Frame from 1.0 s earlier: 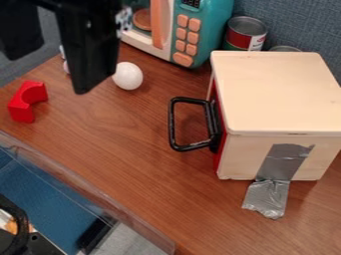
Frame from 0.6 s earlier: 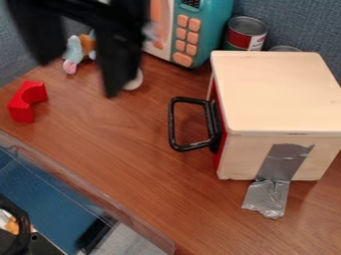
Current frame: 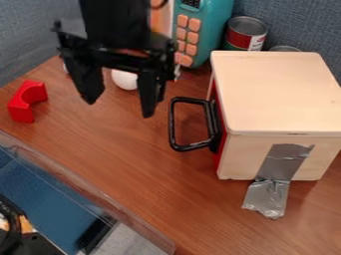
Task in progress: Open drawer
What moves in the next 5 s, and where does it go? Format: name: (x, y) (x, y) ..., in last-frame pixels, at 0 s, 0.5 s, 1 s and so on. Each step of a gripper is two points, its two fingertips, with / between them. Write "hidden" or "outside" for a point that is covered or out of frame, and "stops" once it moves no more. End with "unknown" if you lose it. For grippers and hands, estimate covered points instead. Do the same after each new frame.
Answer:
wooden drawer with red front and black handle: (258, 120) (258, 120) (258, 120) (258, 120) (258, 120) (258, 120) (258, 120) (256, 120) (240, 120) (218, 121) (205, 121)
black robot gripper: (91, 103)/(148, 116) (103, 118)/(152, 126) (121, 120)/(169, 126) (140, 122)/(185, 127) (148, 128)/(191, 134) (147, 137)/(188, 143) (151, 141)/(180, 145) (153, 142)/(172, 145) (136, 143)/(154, 146) (111, 144)/(129, 147) (102, 144)/(115, 147)

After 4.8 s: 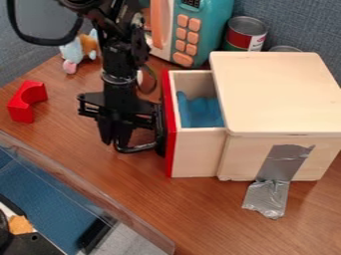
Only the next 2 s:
wooden drawer with red front and black handle: (210, 121) (196, 121) (183, 121) stops
black robot gripper: (107, 144)/(121, 147) (95, 143)/(106, 146) (82, 144)/(94, 147) (70, 150)/(98, 154) (63, 142)/(107, 152)

